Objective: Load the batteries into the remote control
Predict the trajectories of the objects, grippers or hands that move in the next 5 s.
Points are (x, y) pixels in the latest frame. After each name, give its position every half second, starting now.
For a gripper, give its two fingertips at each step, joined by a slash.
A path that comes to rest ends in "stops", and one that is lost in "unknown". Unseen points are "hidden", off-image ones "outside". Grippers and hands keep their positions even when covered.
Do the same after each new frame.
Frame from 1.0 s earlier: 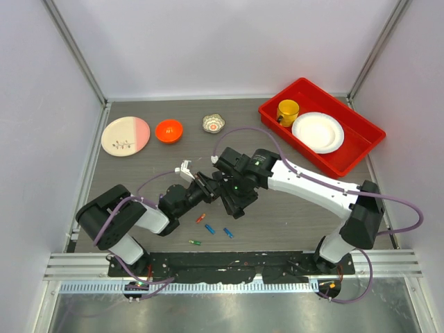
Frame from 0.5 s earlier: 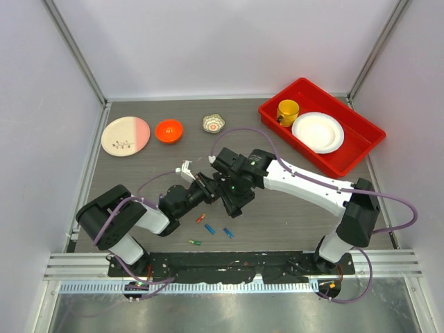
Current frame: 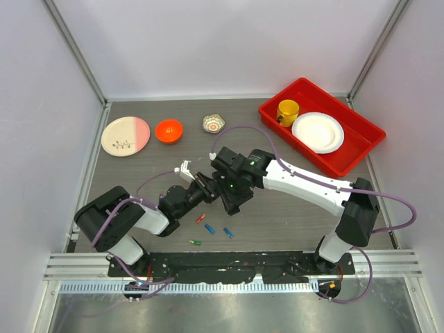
black remote control: (227, 194) (226, 195) (226, 195) (226, 195) (227, 195) (229, 194) (231, 193) (233, 172) (213, 176) (215, 180) (214, 180)
robot's left gripper: (231, 184)/(232, 183) (230, 184)/(231, 183) (230, 184)/(231, 183) (230, 185)/(231, 184) (231, 185)/(232, 184) (234, 186)/(235, 185) (234, 183)/(235, 182) (237, 158)/(240, 157) (212, 169)/(215, 170) (211, 170)/(221, 176) (200, 161)/(225, 166)
robot's right gripper: (228, 209)/(237, 205) (228, 209)/(237, 205) (227, 210)/(237, 205) (227, 209)/(237, 206) (228, 209)/(237, 205) (230, 208)/(239, 204) (229, 206)/(240, 202) (253, 190)/(269, 187) (275, 182)/(292, 182) (277, 183)/(295, 184) (280, 180)/(299, 182)

